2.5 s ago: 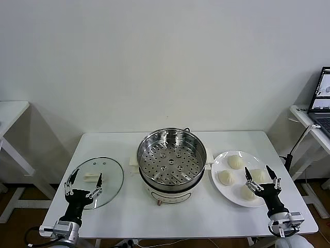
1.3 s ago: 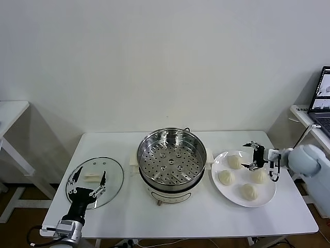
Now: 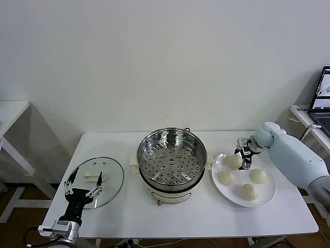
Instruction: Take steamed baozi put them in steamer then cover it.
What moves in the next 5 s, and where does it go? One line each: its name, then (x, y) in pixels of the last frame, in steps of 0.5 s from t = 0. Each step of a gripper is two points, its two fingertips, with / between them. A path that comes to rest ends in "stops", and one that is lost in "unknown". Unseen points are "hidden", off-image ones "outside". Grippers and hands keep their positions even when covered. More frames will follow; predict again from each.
white baozi: (235, 162) (233, 152) (231, 143) (224, 135) (198, 136) (176, 139) (174, 145) (172, 147) stops
robot's right gripper: (237, 155)/(241, 171) (238, 157)/(241, 170) (238, 145)/(243, 158) (213, 123)/(225, 134) (178, 131)/(194, 135) (170, 140)/(186, 142) (169, 145)/(184, 146) (166, 141)/(184, 144) (197, 126)/(214, 138) (229, 151)/(240, 168) (233, 167)/(241, 185)

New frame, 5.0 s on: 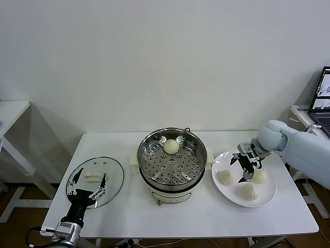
white baozi: (226, 178) (226, 178) (226, 177) (226, 177) (229, 162) (204, 145) (170, 147) (157, 155) (153, 161) stops
robot's left gripper: (82, 169)/(105, 175) (81, 170)/(105, 176) (81, 171)/(104, 176) (80, 170)/(104, 175) (80, 169)/(103, 174) (75, 165)/(100, 171) (70, 163)/(95, 168) (67, 164)/(92, 169) (67, 164)/(92, 169) (69, 165)/(94, 170) (70, 165)/(95, 170)
robot's right gripper: (233, 167)/(241, 185) (230, 170)/(236, 187) (228, 171)/(232, 186) (228, 171)/(232, 184) (230, 153)/(234, 167) (202, 138)/(206, 154) (171, 142)/(175, 156) (159, 149)/(162, 163) (156, 151)/(159, 168) (185, 135)/(190, 153) (238, 155)/(247, 175)

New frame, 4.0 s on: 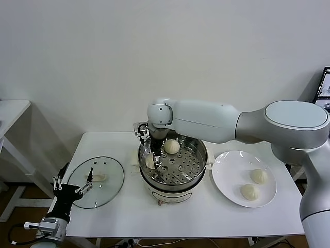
white baozi: (250, 192) (250, 192) (250, 192) (250, 192) (250, 192) (250, 192) (249, 190) (245, 166) (220, 134) (190, 140) (175, 160)
robot's left gripper: (67, 164)/(92, 169) (69, 165)/(94, 170) (70, 165)/(95, 170) (75, 166)/(100, 171) (76, 166)/(101, 171) (77, 167)/(101, 172) (77, 167)/(101, 172) (77, 166)/(101, 171) (75, 164)/(100, 170) stops
robot's right gripper: (156, 151)/(159, 168) (185, 135)/(190, 153) (238, 155)/(247, 175) (254, 175)/(263, 194) (251, 180)/(259, 199) (248, 183)/(256, 200) (248, 185)/(254, 198) (243, 156)/(249, 169) (213, 126)/(225, 138) (182, 139)/(198, 144) (168, 163)/(184, 164)

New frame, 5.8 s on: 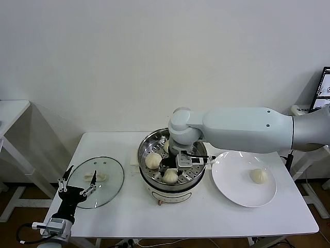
white baozi: (259, 176) (259, 176) (259, 176) (259, 176) (259, 176) (259, 176) (259, 176) (258, 175) (247, 168) (228, 159) (209, 149)
robot's left gripper: (71, 166)/(95, 172) (71, 166)/(95, 171) (75, 165)/(99, 171) (78, 165)/(103, 171) (79, 166)/(104, 172) (80, 166)/(104, 172) (80, 167)/(104, 173) (80, 167)/(104, 173) (82, 165)/(106, 171) (81, 162)/(105, 169) (76, 159)/(101, 165)
robot's right gripper: (165, 176)/(181, 176) (163, 168)/(185, 170) (202, 140)/(221, 153) (247, 153)/(259, 171) (263, 164)/(271, 181) (262, 167)/(269, 184) (259, 168)/(267, 186) (259, 171)/(264, 183) (261, 161)/(266, 174) (240, 145)/(246, 159) (211, 143)/(217, 158)

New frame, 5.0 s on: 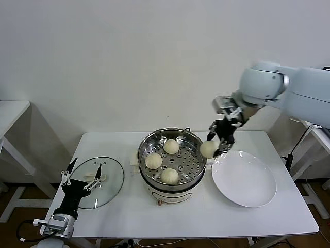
white baozi: (209, 149) (197, 153) (188, 157) (188, 161) stops
robot's left gripper: (76, 159)/(101, 165) (70, 160)/(94, 165) (69, 161)/(93, 166) (67, 162)/(92, 167) (66, 162)/(91, 167) (68, 160)/(93, 165) (65, 156)/(91, 160) (67, 154)/(93, 159) (69, 157)/(94, 163) (73, 169)/(89, 180) (85, 177)/(92, 188)
robot's right gripper: (211, 143)/(217, 158) (192, 148)/(197, 161) (191, 151)/(195, 164) (190, 154)/(195, 167) (190, 147)/(196, 165) (201, 129)/(205, 148) (216, 99)/(207, 118) (244, 98)/(224, 107) (259, 142)/(236, 142) (261, 159)/(238, 158) (260, 164)/(237, 161)

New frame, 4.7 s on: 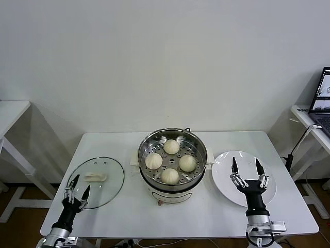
glass lid with cream handle: (95, 182) (95, 182) (95, 182) (95, 182) (94, 182) (88, 178) (77, 164) (105, 154) (137, 150) (158, 147) (166, 148)
robot's left gripper: (79, 175)/(90, 186) (87, 176)/(93, 187) (90, 167)/(94, 178) (93, 161)/(98, 171) (97, 164)/(98, 169) (93, 163)/(93, 164) (72, 144)/(73, 145) (101, 129)/(102, 131) (139, 129)/(139, 131) (160, 126)/(160, 129) (168, 127)/(168, 130)
robot's right gripper: (260, 161)/(237, 160) (260, 164)/(237, 162) (259, 166)/(237, 164) (260, 166)/(237, 164) (259, 166)/(237, 164) (258, 166)/(236, 164) (256, 165)/(234, 164) (260, 165)/(237, 163) (263, 168)/(240, 165) stops

